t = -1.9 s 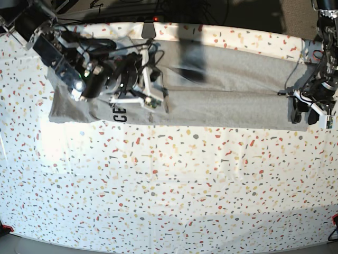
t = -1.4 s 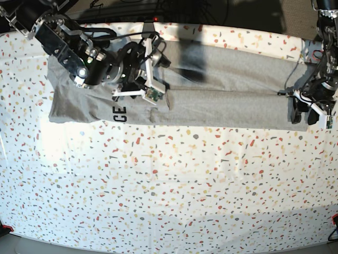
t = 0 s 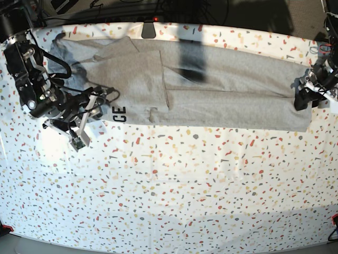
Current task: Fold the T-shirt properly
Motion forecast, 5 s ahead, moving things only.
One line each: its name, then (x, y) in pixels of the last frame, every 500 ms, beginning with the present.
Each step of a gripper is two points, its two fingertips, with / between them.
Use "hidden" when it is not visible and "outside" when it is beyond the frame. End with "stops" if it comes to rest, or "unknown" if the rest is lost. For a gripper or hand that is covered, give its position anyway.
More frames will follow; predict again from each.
grey printed T-shirt: (171, 85) (183, 85) (222, 87) (215, 88) (209, 88) (206, 87) (205, 87) (205, 87) (205, 87) (206, 88) (184, 87)
robot's left gripper: (302, 105)/(292, 106) (304, 104)/(303, 104) outside (314, 113)/(313, 113) (256, 104)/(254, 104) (244, 107)/(232, 103) (271, 122)/(259, 118) (294, 124)/(281, 121) (294, 124)/(281, 121) (296, 122)/(283, 119) (297, 120)/(285, 117)
robot's right gripper: (106, 118)/(92, 128) (111, 117)/(97, 126) (134, 117)/(120, 126) (136, 117)/(122, 127) (136, 118)/(122, 127) (137, 118)/(122, 127) (134, 110)/(120, 119) (111, 95)/(99, 102) (143, 91)/(133, 98) (151, 93)/(150, 95) (111, 102)/(110, 103)

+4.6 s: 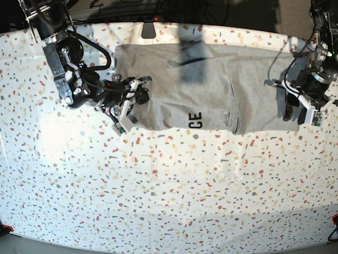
grey printed T-shirt: (206, 88) (179, 87) (210, 87) (228, 89) (233, 92) (235, 93) stops
robot's left gripper: (297, 122)/(284, 119) (297, 114)/(285, 111) (285, 95)/(274, 92) (278, 95)/(267, 92) (273, 92)/(263, 89) (266, 93)/(256, 89) (270, 93)/(259, 89) (300, 99)/(290, 97) (293, 110)/(280, 105) (272, 93)/(259, 87) (259, 88)/(246, 84)
robot's right gripper: (148, 96)/(146, 97) (114, 107)/(113, 108) (185, 114)/(184, 115) (259, 121)/(258, 123) (283, 128)/(282, 130) (300, 119)/(298, 121) (328, 111)/(318, 133) (243, 150)/(230, 167) (166, 128)/(153, 141) (158, 114)/(146, 127) (159, 115)/(147, 128)

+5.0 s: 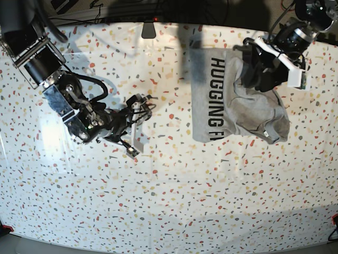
grey printed T-shirt: (236, 94) (236, 94) (239, 92) (243, 90) (246, 87) (246, 90) (229, 103) (215, 109) (208, 110) (215, 110) (222, 106)
robot's left gripper: (259, 88)/(246, 84) (250, 94)/(236, 90) (243, 88)/(243, 88) (283, 73)/(283, 73) (287, 48)/(286, 48) (288, 70)/(287, 70) (278, 104)/(277, 104) (246, 131)/(245, 130) (281, 133)/(269, 131) (269, 106)/(267, 106) (255, 95)/(255, 95)
robot's right gripper: (159, 115)/(147, 128) (156, 116)/(144, 129) (154, 116)/(142, 129) (152, 116)/(140, 129) (152, 116)/(140, 129) (152, 116)/(140, 129) (153, 116)/(141, 130) (154, 116)/(142, 130) (159, 116)/(146, 130) (176, 120)/(175, 121) (188, 93)/(188, 93)

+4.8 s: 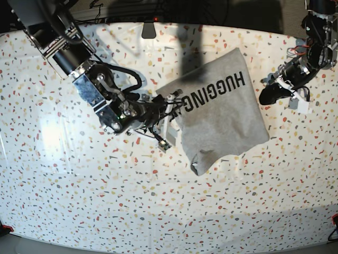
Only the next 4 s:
grey printed T-shirt: (219, 110) (226, 100) (221, 98) stops
robot's left gripper: (256, 94)/(255, 94) (252, 99)/(252, 99) (262, 98)/(262, 98) (306, 94)/(306, 94) (306, 34)/(306, 34) outside outside outside unknown
robot's right gripper: (185, 107)/(184, 108) (196, 72)/(196, 72) (152, 102)/(151, 102) (118, 86)/(117, 87) (85, 31)/(84, 31) outside outside (117, 10)/(117, 10) unknown

